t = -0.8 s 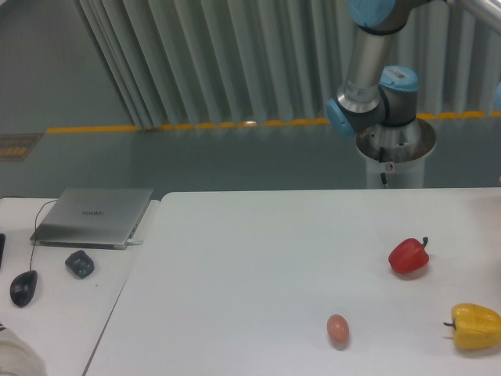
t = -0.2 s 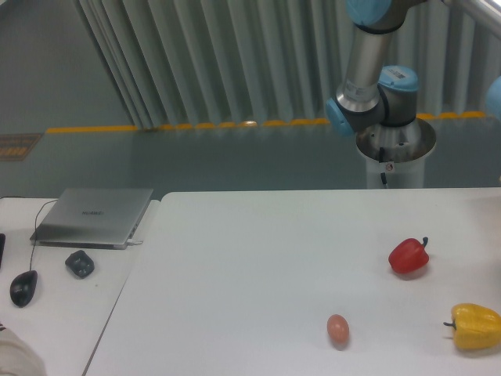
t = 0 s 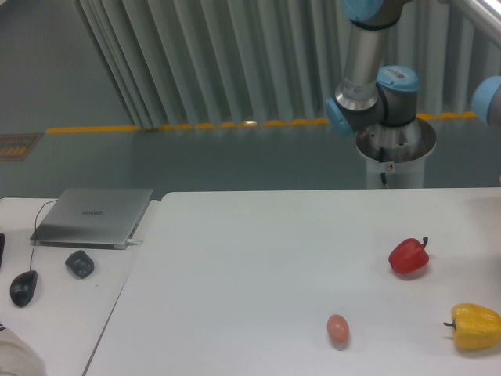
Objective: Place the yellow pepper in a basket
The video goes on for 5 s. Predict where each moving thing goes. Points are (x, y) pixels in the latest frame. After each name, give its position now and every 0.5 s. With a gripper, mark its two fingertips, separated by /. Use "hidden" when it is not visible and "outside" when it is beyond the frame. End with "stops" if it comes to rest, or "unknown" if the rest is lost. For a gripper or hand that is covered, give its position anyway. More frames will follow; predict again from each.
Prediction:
yellow bell pepper: (477, 326) (477, 326) (477, 326) (477, 326) (477, 326) (477, 326) (477, 327) (478, 324) (495, 297) hidden hidden
gripper: outside outside outside (495, 318)/(483, 279) (497, 337)/(485, 297) (490, 342)/(479, 302) (486, 347)/(475, 307) (482, 342)/(475, 315) outside/(492, 285) outside outside

